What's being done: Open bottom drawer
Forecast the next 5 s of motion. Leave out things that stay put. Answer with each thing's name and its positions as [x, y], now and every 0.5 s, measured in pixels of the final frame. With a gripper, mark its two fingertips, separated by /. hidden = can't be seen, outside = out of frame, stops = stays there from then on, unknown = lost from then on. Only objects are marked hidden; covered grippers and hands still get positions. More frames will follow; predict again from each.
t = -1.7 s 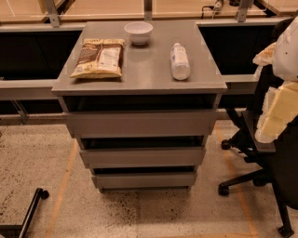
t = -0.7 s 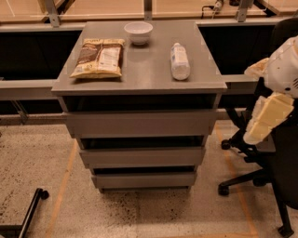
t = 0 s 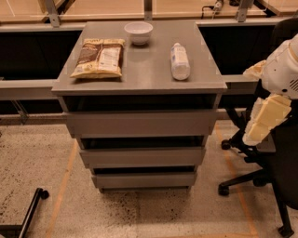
robot gripper: [244, 74]/[247, 143] [233, 86]/[240, 148] [226, 95]/[235, 153] [221, 103]/[231, 159] [219, 110]/[228, 167] [216, 124]/[221, 178] [215, 129]/[219, 182] [214, 130]/[216, 184] [204, 134]/[206, 186] [197, 141]/[198, 189] [193, 145]/[195, 193]

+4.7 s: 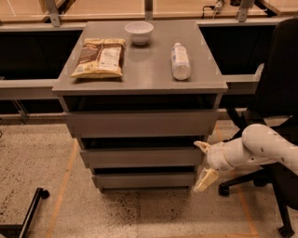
robot gripper: [195, 143]/[196, 191] [193, 147]/[194, 194] [191, 151]/[192, 197] [188, 156]/[190, 201] [186, 163]/[185, 205] [185, 167]/[184, 208] [184, 169]/[181, 210] [180, 171]/[175, 210] [178, 172]/[172, 208] [179, 169]/[172, 201] [179, 168]/[171, 199]

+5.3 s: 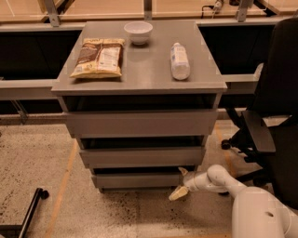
gray drawer: [144, 178] [144, 178] [144, 178] [144, 180] [144, 182] [144, 182] [144, 182] [144, 183] [144, 185] [144, 189] [145, 191]
robot gripper: [179, 168]/[170, 199] [178, 167]/[167, 196] [177, 166]/[164, 194] [173, 170]/[164, 191] [170, 174]/[165, 188] [169, 174]/[164, 188] [172, 171]/[163, 195] [173, 171]/[164, 201] [171, 178]/[165, 202] [169, 187]/[165, 202] [169, 191]/[167, 201]

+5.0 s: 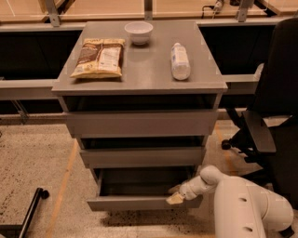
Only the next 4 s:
gray drawer: [145, 191] [145, 195] [145, 197] [145, 198] [145, 198] [145, 198] [145, 202] [145, 205] [145, 206]
robot gripper: [169, 191]/[167, 201] [171, 202]/[171, 209] [173, 206]/[175, 216] [176, 207]/[178, 224] [176, 207]/[179, 226] [176, 208]/[177, 224] [177, 213]/[177, 225] [179, 217]/[178, 228] [180, 216]/[178, 232]

